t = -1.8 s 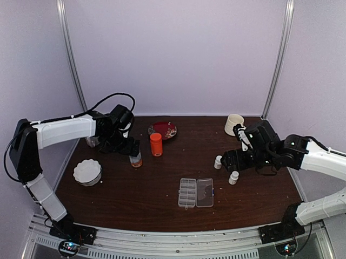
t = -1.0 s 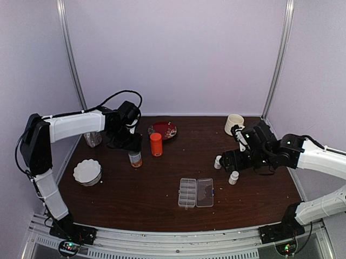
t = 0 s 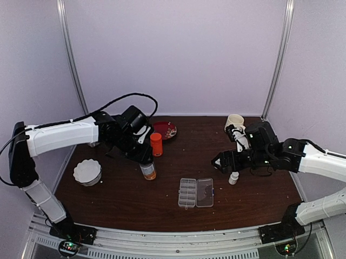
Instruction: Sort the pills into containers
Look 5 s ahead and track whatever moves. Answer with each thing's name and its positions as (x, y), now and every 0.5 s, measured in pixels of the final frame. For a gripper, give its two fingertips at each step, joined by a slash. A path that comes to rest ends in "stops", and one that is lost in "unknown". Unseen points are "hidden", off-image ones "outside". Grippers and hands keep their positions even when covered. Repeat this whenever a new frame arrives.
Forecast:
pill bottle with orange and white label: (148, 169) (155, 180) (156, 180) (156, 180) (156, 180) (156, 181) (166, 172) (173, 170) (174, 170) (177, 168) (181, 166)
grey bottle cap with orange rim: (145, 162) (154, 173) hidden hidden hidden (155, 174) (162, 163) (165, 159) (166, 158) (169, 157) (173, 156)
robot's left gripper: (140, 157)/(151, 160) (148, 167)/(161, 172) (146, 167)/(165, 174) (149, 167)/(165, 174) (149, 167)/(164, 174) (150, 169)/(161, 174) (160, 157)/(170, 161) (165, 156)/(172, 160) (166, 157)/(172, 162) (163, 156)/(173, 155) (145, 143)/(161, 135)
robot's right gripper: (213, 162)/(231, 157) (214, 163)/(232, 159) (214, 164)/(232, 159) (214, 164)/(232, 159) (214, 164)/(232, 160) (213, 166)/(230, 161) (198, 177)/(208, 162) (181, 182)/(186, 159) (171, 184)/(173, 169) (172, 174)/(179, 161) (178, 170)/(185, 156)

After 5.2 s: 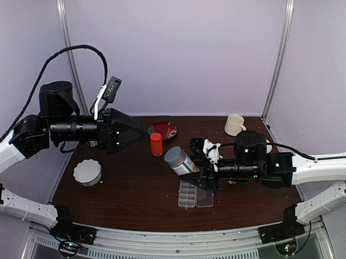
pill bottle with orange and white label: (183, 165) (176, 180) (171, 183) (169, 183) (169, 181) (173, 154) (179, 145) (190, 149) (205, 162) (215, 173) (215, 179)
grey bottle cap with orange rim: (175, 156) (167, 173) (161, 176) (158, 176) (158, 174) (163, 145) (161, 136) (144, 145) hidden hidden hidden
robot's left gripper: (139, 124)/(147, 135) (156, 144)/(144, 183) (163, 161)/(148, 192) (165, 166)/(150, 193) (165, 168)/(157, 186) (162, 138)/(169, 145) (159, 138)/(168, 129) (138, 138)/(148, 129) (128, 170)/(140, 171) (132, 180)/(144, 182) (126, 179)/(146, 183)
robot's right gripper: (179, 177)/(183, 163) (178, 195)/(176, 181) (173, 194)/(171, 181) (169, 194)/(168, 181) (169, 193)/(169, 179) (170, 158)/(176, 144) (174, 150)/(184, 137) (185, 156)/(195, 144) (201, 168)/(211, 157) (211, 184)/(220, 174) (212, 186)/(221, 176)

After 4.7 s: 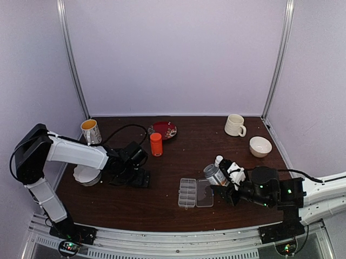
pill bottle with orange and white label: (217, 178) (213, 180) (209, 182) (205, 183) (202, 185) (201, 185) (202, 185) (202, 185) (203, 185) (204, 187) (205, 188)
robot's left gripper: (128, 179)/(148, 182) (131, 180)/(150, 186) (156, 178)/(173, 183) (167, 182)/(180, 185) (170, 184)/(180, 186) (171, 185)/(181, 188) (173, 185)/(183, 187) (175, 187)/(182, 188) (179, 190)/(184, 191) (180, 191)/(185, 192) (173, 192)/(179, 194)
robot's right gripper: (212, 186)/(220, 176) (210, 188)/(218, 179) (204, 190)/(211, 182) (202, 191)/(210, 185) (198, 192)/(207, 186) (197, 192)/(206, 187) (196, 189)/(206, 185) (197, 189)/(206, 184) (197, 190)/(206, 185) (198, 191)/(208, 186) (200, 192)/(209, 187)

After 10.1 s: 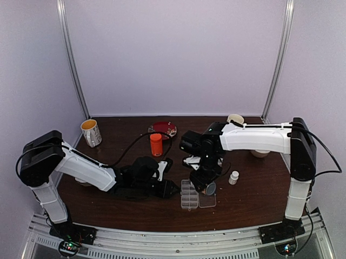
robot's left gripper: (173, 189)/(179, 190) (173, 189)/(179, 190) (173, 189)/(179, 190) (173, 189)/(179, 190) (173, 189)/(179, 190) (173, 189)/(179, 191) (172, 190)/(178, 191) (172, 190)/(178, 191) (172, 190)/(178, 191) (172, 188)/(178, 190) (151, 179)/(160, 181)
robot's right gripper: (199, 190)/(208, 183) (200, 190)/(208, 182) (199, 190)/(208, 183) (200, 189)/(209, 182) (198, 190)/(207, 183) (192, 188)/(200, 181) (193, 190)/(202, 183) (193, 189)/(202, 182) (192, 190)/(201, 183) (195, 191)/(204, 184) (197, 189)/(206, 182)

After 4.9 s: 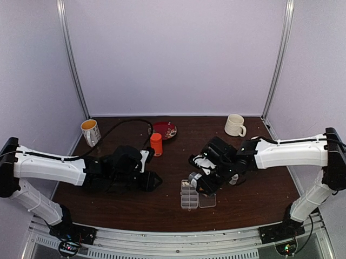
pill bottle with orange and white label: (201, 183) (209, 163) (216, 143) (218, 143) (218, 144) (217, 145) (213, 149) (201, 157) (192, 161) stops
grey bottle cap with orange rim: hidden hidden hidden (136, 181) (136, 181) (136, 181) (144, 172) (161, 157) (169, 153) (169, 151) (169, 148)
robot's left gripper: (153, 179)/(161, 181) (125, 178)/(140, 181) (126, 179)/(145, 184) (128, 179)/(144, 183) (129, 179)/(142, 183) (130, 178)/(141, 182) (137, 173)/(148, 176) (158, 157)/(165, 157) (165, 155)/(169, 154) (165, 150)/(168, 149) (167, 152)/(170, 152)
robot's right gripper: (198, 190)/(206, 183) (201, 159)/(209, 151) (210, 150)/(217, 139) (212, 150)/(219, 138) (212, 151)/(219, 139) (211, 153)/(218, 141) (206, 159)/(212, 147) (194, 167)/(198, 153) (186, 171)/(190, 157) (189, 173)/(193, 158) (184, 172)/(188, 158)

